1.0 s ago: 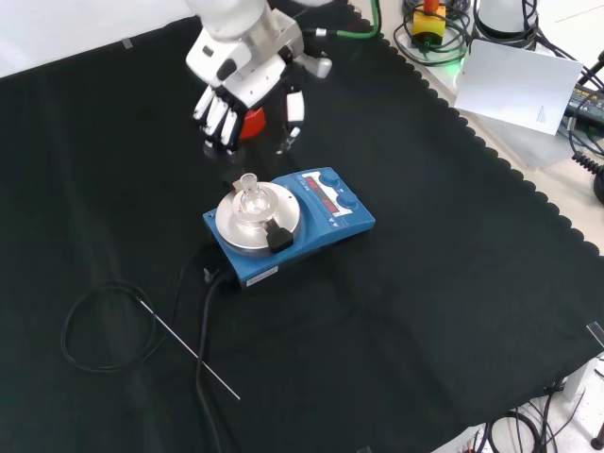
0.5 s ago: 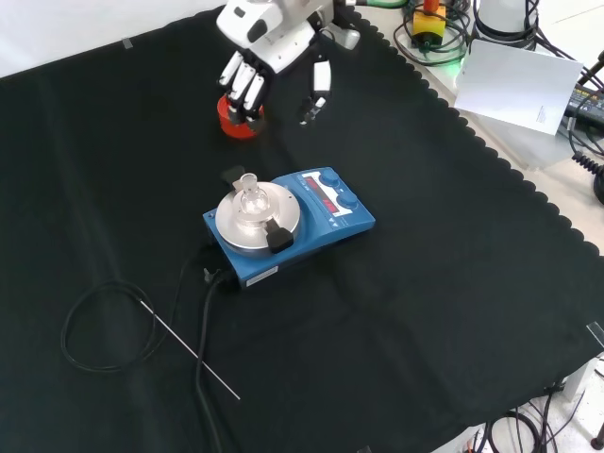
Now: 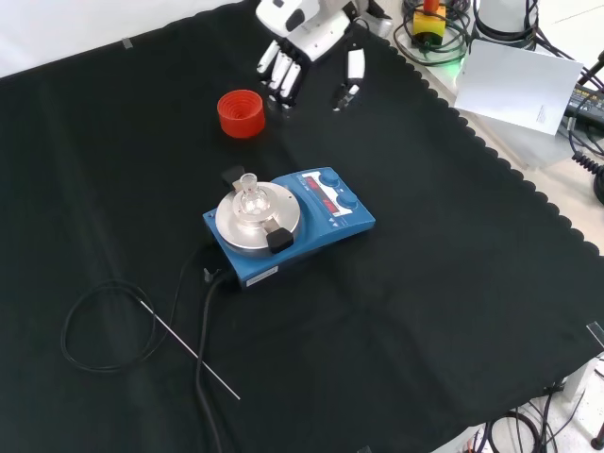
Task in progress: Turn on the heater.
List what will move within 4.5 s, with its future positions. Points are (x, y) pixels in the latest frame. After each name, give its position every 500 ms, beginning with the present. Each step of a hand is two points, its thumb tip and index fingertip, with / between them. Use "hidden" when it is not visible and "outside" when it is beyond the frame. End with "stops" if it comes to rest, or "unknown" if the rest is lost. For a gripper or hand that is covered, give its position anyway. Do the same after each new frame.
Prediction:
white and black robot hand: (336, 109)/(287, 114) (363, 113)/(313, 121) (380, 127)/(326, 144) (386, 136)/(338, 160) (394, 147)/(346, 177) (400, 155)/(351, 188) (397, 157)/(348, 191) (392, 157)/(344, 192) (388, 158)/(341, 192) (388, 160)/(340, 193)

